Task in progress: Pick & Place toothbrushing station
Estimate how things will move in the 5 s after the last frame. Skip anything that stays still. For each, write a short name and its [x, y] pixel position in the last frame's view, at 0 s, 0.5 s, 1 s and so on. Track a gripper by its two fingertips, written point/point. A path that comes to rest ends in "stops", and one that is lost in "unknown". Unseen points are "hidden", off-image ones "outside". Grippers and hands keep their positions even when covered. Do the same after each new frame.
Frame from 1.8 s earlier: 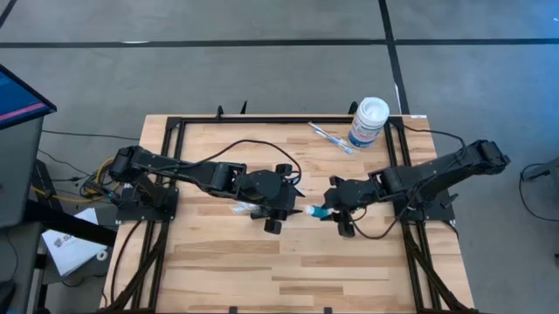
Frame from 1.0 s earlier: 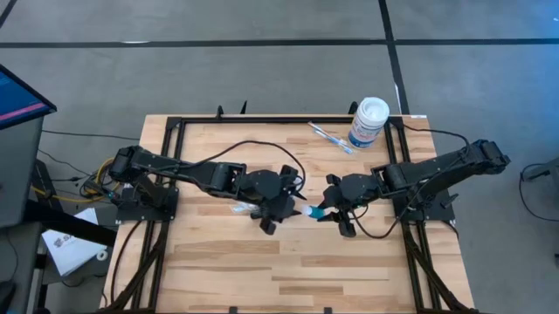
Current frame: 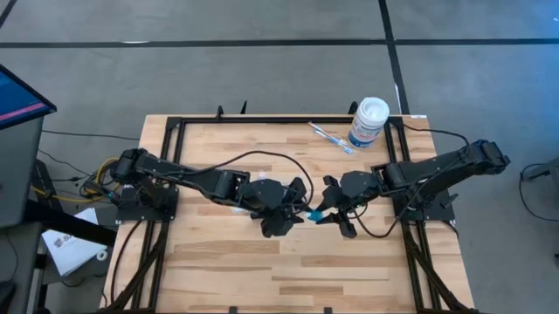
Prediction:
teal toothpaste tube: [312, 215] [312, 216] [312, 217] [312, 217] [312, 218] [309, 215] [289, 198] [277, 190] [277, 194] [278, 197] [278, 200]
robot's left gripper: [311, 212]/[303, 221] [316, 215]/[309, 224] [317, 215]/[310, 222] [315, 218]/[311, 222] [315, 217]/[311, 221] [310, 214]/[307, 218] [291, 195]/[289, 200] [275, 185]/[276, 190] [269, 189]/[270, 194] [270, 194]/[270, 199] [271, 198]/[272, 202]
robot's right gripper: [316, 222]/[314, 215] [316, 223]/[314, 215] [316, 223]/[314, 216] [317, 225]/[314, 217] [317, 226]/[315, 218] [318, 225]/[313, 212] [320, 214]/[318, 201] stops

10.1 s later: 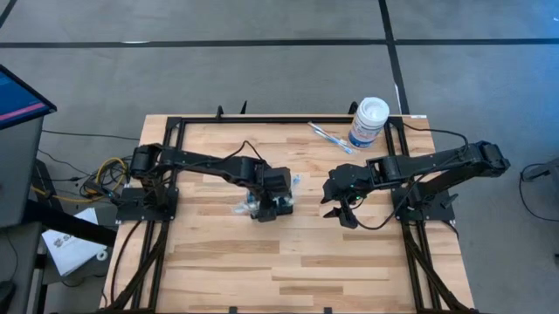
robot's left gripper: [273, 199]/[273, 207] [274, 198]/[275, 206] [274, 197]/[275, 204] [274, 187]/[275, 194] [270, 167]/[271, 174] [267, 157]/[269, 164] [266, 150]/[268, 156] stops
robot's right gripper: [324, 217]/[322, 204] [324, 217]/[322, 204] [324, 217]/[322, 204] [324, 214]/[322, 202] [324, 195]/[324, 187] [325, 163]/[327, 159] [320, 147]/[321, 142] [327, 139]/[329, 135] [331, 137]/[333, 133] [329, 141]/[331, 137] [329, 143]/[329, 143]

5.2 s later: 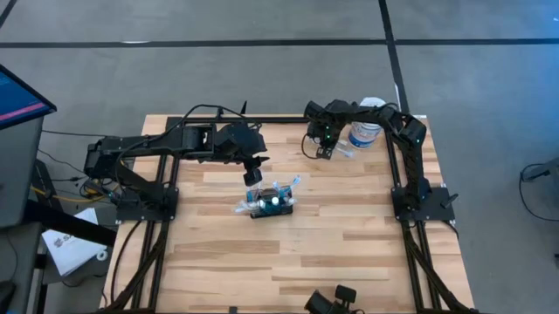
wrapped blue and white toothbrush: [331, 147] [329, 143] [321, 146] [312, 149] [303, 145] [300, 147] [297, 149] stops
robot's left gripper: [266, 151]/[268, 158] [266, 150]/[268, 157] [269, 149]/[271, 156] [276, 146]/[278, 153] [278, 145]/[280, 152] [286, 145]/[287, 153] [297, 147]/[298, 155] [299, 144]/[300, 153] [299, 149]/[299, 158] [300, 147]/[300, 156] [303, 152]/[303, 154]
robot's right gripper: [328, 147]/[328, 146] [323, 141]/[323, 141] [316, 144]/[316, 144] [310, 150]/[310, 150] [301, 141]/[301, 141] [294, 144]/[294, 144] [297, 147]/[297, 147] stops

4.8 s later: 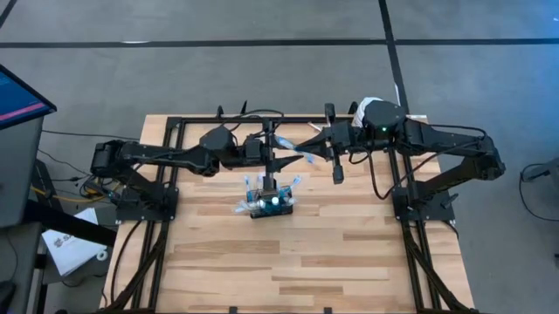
wrapped blue and white toothbrush: [294, 149] [294, 153] [296, 155] [294, 157] [292, 160] [291, 166] [289, 174] [288, 179] [290, 178] [292, 177] [302, 171]
robot's left gripper: [304, 149]/[304, 156] [304, 155]/[304, 156] [304, 160]/[304, 161] [300, 160]/[299, 160] [295, 165]/[295, 165] [293, 170]/[293, 170] [291, 175]/[291, 175] [291, 181]/[291, 181] [291, 184]/[291, 184] [291, 183]/[291, 184] [292, 175]/[291, 177]
robot's right gripper: [296, 149]/[296, 149] [296, 153]/[296, 153] [310, 165]/[309, 158] [319, 191]/[317, 184] [310, 193]/[309, 190] [300, 185]/[299, 182] [293, 190]/[291, 188] [289, 188]/[288, 186] [282, 185]/[280, 184] [279, 184]/[279, 184] [286, 177]/[286, 177]

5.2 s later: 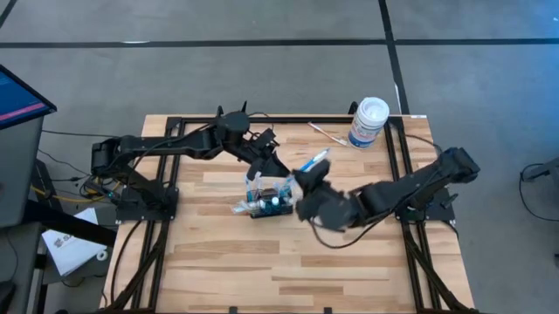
wrapped blue and white toothbrush: [306, 168] [312, 165] [308, 174] [308, 180] [299, 186] [289, 191] [287, 192] [287, 193] [287, 194] stops
robot's left gripper: [291, 174]/[290, 176] [281, 177]/[279, 180] [273, 177]/[270, 181] [271, 178]/[269, 182] [259, 170]/[257, 175] [254, 168]/[252, 174] [253, 174]/[252, 179] stops
robot's right gripper: [292, 172]/[292, 172] [301, 168]/[301, 167] [302, 174]/[302, 174] [304, 178]/[304, 177] [294, 182]/[294, 181] [285, 187]/[285, 187] [283, 189]/[283, 188] [283, 191]/[283, 188] [283, 196]/[283, 187] [288, 190]/[288, 180] [307, 168]/[308, 162]

